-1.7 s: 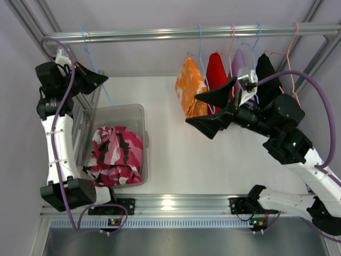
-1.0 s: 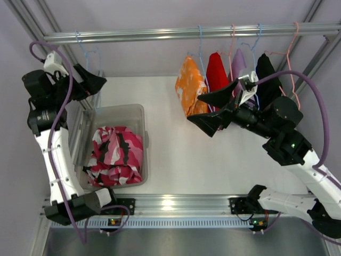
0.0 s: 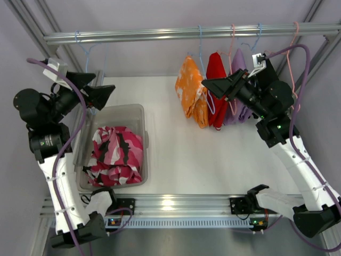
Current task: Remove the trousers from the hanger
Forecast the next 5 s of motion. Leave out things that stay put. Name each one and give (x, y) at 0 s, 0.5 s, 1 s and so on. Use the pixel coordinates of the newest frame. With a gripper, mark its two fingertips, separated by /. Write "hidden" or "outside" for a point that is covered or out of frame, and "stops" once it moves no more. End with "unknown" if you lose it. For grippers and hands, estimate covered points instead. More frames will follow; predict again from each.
light blue wire hanger: (201, 75) (201, 75) (201, 75) (201, 75) (203, 75) (208, 70) (199, 75) (190, 85) (188, 91) (188, 96) (186, 99)
orange and white trousers: (192, 91) (192, 91) (192, 91) (193, 91) (194, 90) (199, 82) (192, 80) (187, 84) (191, 91) (199, 101) (195, 100)
robot's left gripper: (97, 75)/(115, 85) (184, 86)/(192, 91) (208, 77)/(214, 74) (211, 79)/(215, 77) (215, 85)/(215, 84) (220, 82)/(220, 82) (208, 92)/(208, 92) (192, 103)/(193, 104) (190, 112)/(191, 113) (187, 115)/(187, 116) (148, 87)/(160, 92)
robot's right gripper: (203, 81)/(209, 80) (219, 79)/(228, 74) (233, 80)/(244, 74) (230, 83)/(240, 78) (229, 84)/(239, 79) (227, 86)/(236, 81) (221, 87)/(229, 82) (193, 89)/(196, 83) (176, 90)/(176, 87) (172, 90)/(171, 90) (171, 96)/(171, 96)

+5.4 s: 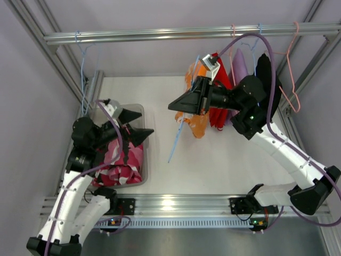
light blue wire hanger: (185, 104) (180, 93) (176, 92) (177, 91) (181, 87) (185, 98) (188, 97) (185, 107) (182, 114) (185, 115) (185, 115)
orange and white trousers: (193, 101) (185, 85) (183, 93) (180, 96) (174, 92) (170, 115) (159, 97) (148, 79) (129, 64) (78, 64) (56, 83)
robot's left gripper: (142, 114)/(153, 128) (151, 121)/(164, 138) (153, 104)/(169, 118) (162, 103)/(178, 117) (158, 90)/(159, 91) (155, 96)/(156, 97) (144, 72)/(145, 72) (129, 41)/(130, 41) (103, 11)/(105, 12) (44, 22)/(47, 22) (23, 57)/(25, 57)
robot's right gripper: (168, 106)/(168, 106) (160, 98)/(160, 97) (155, 98)/(154, 98) (154, 98)/(154, 98) (158, 101)/(158, 101) (167, 111)/(167, 111) (175, 114)/(175, 114) (171, 120)/(171, 120) (172, 131)/(172, 131) (175, 133)/(175, 133) (176, 132)/(176, 132)

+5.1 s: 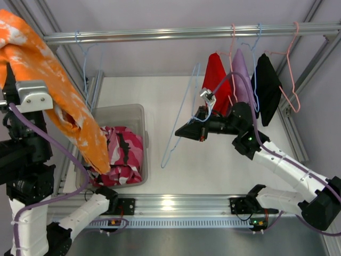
light blue wire hanger: (92, 74) (90, 74) (94, 74) (93, 66) (93, 73) (89, 74) (91, 73) (89, 73) (92, 74) (91, 74) (89, 74)
light blue wire hanger: (185, 115) (183, 113) (183, 111) (185, 111) (187, 110) (188, 110) (190, 110) (189, 108) (186, 105) (183, 101) (171, 93)
orange and white trousers: (51, 88) (37, 125) (82, 138) (102, 143) (118, 157) stops
robot's left gripper: (11, 61)/(14, 61) outside (62, 104)/(64, 104) (86, 106)/(87, 107) (103, 150)/(104, 150) (102, 155)/(106, 157) (95, 130)/(115, 140) (132, 126)/(139, 141) (167, 131)/(168, 145) (175, 133)/(176, 140) (173, 125)/(173, 125)
robot's right gripper: (176, 133)/(176, 132) (174, 131)/(174, 130) (173, 130)/(173, 130) (174, 130)/(174, 130) (176, 131)/(176, 130) (177, 130)/(177, 130) (179, 131)/(179, 130) (179, 130)/(179, 129) (172, 126)/(172, 126) (170, 123)/(170, 122) (171, 128)/(173, 116)

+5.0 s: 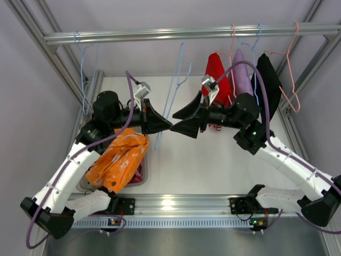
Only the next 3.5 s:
light blue wire hanger: (173, 93) (152, 93) (149, 83) (142, 75) (130, 70) (126, 69) (122, 72) (122, 73)
robot's left gripper: (173, 126)/(173, 126) (160, 111)/(160, 111) (155, 92)/(155, 92) (150, 89)/(150, 89) (142, 84)/(142, 84) (137, 84)/(139, 82) (117, 94)/(132, 96) (78, 94)/(104, 97)
robot's right gripper: (170, 128)/(172, 116) (182, 132)/(186, 113) (183, 134)/(188, 115) (183, 136)/(188, 117) (181, 135)/(186, 118) (181, 135)/(186, 118) (184, 133)/(190, 116) (225, 98)/(243, 88)

